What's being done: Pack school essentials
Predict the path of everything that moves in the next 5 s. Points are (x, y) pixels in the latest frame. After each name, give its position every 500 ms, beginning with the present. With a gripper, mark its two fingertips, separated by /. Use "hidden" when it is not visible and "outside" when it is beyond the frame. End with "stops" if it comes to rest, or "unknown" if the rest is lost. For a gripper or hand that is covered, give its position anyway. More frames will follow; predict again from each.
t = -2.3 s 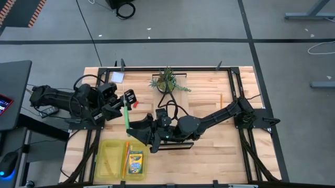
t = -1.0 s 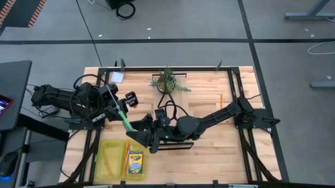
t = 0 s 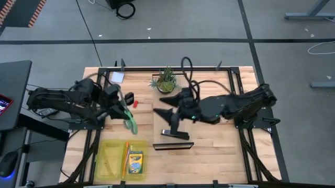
green-handled scissors: (128, 116) (126, 127) (119, 139) (118, 143) (117, 146) (117, 150) (120, 152) (121, 153) (122, 153) (124, 153) (127, 152)
robot's left gripper: (132, 116)/(130, 118) (129, 129)/(129, 130) (123, 138)/(122, 140) (132, 144)/(131, 146) (126, 153)/(124, 154) (125, 158)/(124, 159) (128, 156)/(126, 157) (124, 158)/(122, 158) (124, 156)/(122, 156) (125, 156)/(121, 157) (127, 151)/(123, 153)
robot's right gripper: (154, 109)/(160, 99) (185, 90)/(192, 81) (204, 78)/(212, 68) (205, 78)/(213, 69) (204, 79)/(211, 70) stops

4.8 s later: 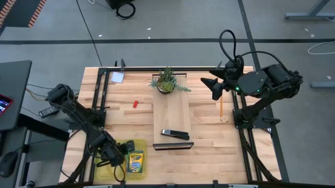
robot's left gripper: (128, 154)/(123, 155) (123, 143)/(120, 144) (127, 147)/(125, 148) (131, 145)/(130, 146) (128, 142)/(128, 143) (129, 138)/(129, 139) (133, 135)/(133, 135) stops
robot's right gripper: (202, 79)/(210, 72) (202, 79)/(210, 72) (202, 79)/(210, 71) (202, 79)/(210, 72) (206, 89)/(216, 83) (212, 102)/(221, 98) (215, 107)/(223, 105) (218, 104)/(225, 103) (217, 105)/(223, 105) (218, 105)/(220, 104) (216, 104)/(217, 104)

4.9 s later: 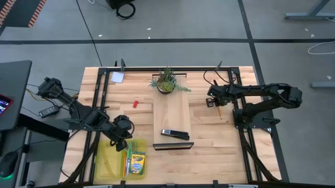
orange pencil: (218, 107) (217, 107) (217, 107) (215, 107) (214, 107) (213, 107) stops
robot's right gripper: (216, 104)/(217, 104) (216, 104)/(217, 104) (217, 112)/(220, 112) (217, 117)/(220, 116) (217, 118)/(218, 117) (216, 116)/(216, 116) (211, 112)/(214, 111) (202, 102)/(206, 99) (203, 101)/(207, 98) (206, 102)/(209, 100) (208, 102)/(208, 102)

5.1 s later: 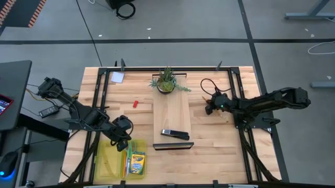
orange pencil: (211, 107) (209, 109) (209, 109) (209, 109) (210, 108) (209, 107) (206, 106) (204, 107) (199, 108) stops
robot's left gripper: (131, 138)/(131, 139) (129, 141)/(129, 142) (129, 141)/(129, 142) (129, 141)/(129, 142) (129, 141)/(129, 141) (129, 142)/(129, 142) (129, 142)/(129, 142) (138, 140)/(138, 141) (164, 114)/(164, 116) (183, 103)/(184, 107) (191, 102)/(193, 106)
robot's right gripper: (207, 102)/(208, 102) (203, 100)/(203, 100) (200, 99)/(203, 97) (198, 100)/(199, 98) (198, 100)/(199, 100) (198, 98)/(198, 98) (197, 94)/(197, 94) (196, 96)/(196, 96) (195, 97)/(195, 97) (195, 101)/(195, 101) (196, 101)/(196, 100)

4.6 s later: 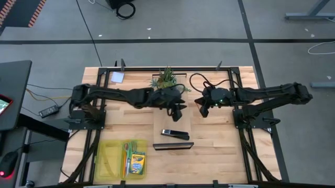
orange pencil: (199, 108) (198, 109) (197, 109) (196, 110) (195, 109) (194, 109) (194, 109) (194, 110) (197, 108) (199, 100) (181, 103)
robot's left gripper: (184, 102)/(186, 106) (193, 102)/(194, 107) (195, 101)/(196, 106) (195, 105)/(196, 109) (196, 106)/(196, 110) (195, 107)/(196, 109) (196, 108)/(196, 109) (196, 108)/(196, 109) (199, 103)/(200, 104) (200, 95)/(200, 96) (184, 98)/(184, 99)
robot's right gripper: (195, 101)/(195, 101) (196, 101)/(196, 101) (196, 104)/(196, 104) (196, 107)/(196, 106) (195, 107)/(195, 107) (195, 107)/(195, 107) (195, 107)/(195, 107) (196, 105)/(198, 102) (205, 98)/(206, 93) (214, 86)/(216, 81) (215, 87)/(217, 82)

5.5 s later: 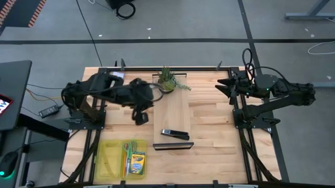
orange pencil: (146, 107) hidden hidden (126, 156) (125, 159) (126, 156) (126, 157) (126, 160) stops
robot's left gripper: (153, 103)/(153, 104) (145, 119)/(145, 120) (137, 133)/(137, 135) (135, 142)/(135, 143) (132, 143)/(132, 144) (130, 142)/(131, 143) (128, 143)/(128, 143) (127, 148)/(128, 149) (126, 150)/(128, 152) (123, 145)/(128, 149) (127, 133)/(130, 135)

